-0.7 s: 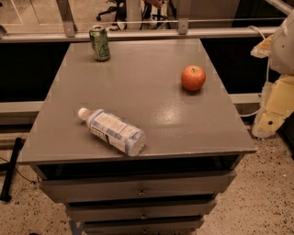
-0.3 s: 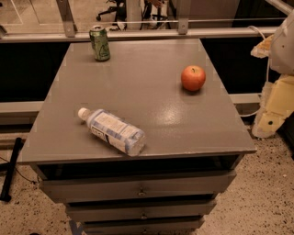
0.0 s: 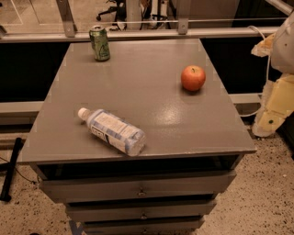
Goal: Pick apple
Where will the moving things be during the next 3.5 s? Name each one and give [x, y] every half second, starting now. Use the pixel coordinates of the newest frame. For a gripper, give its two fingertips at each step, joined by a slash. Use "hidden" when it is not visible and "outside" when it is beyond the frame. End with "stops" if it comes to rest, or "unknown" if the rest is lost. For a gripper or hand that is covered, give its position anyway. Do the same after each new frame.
robot gripper: [259, 133]/[254, 51] [244, 118]/[246, 48] [226, 106]/[235, 47] [209, 98]/[224, 49] [197, 95]/[215, 53] [188, 90]/[206, 56] [189, 84]/[201, 60] [192, 80]/[199, 63]

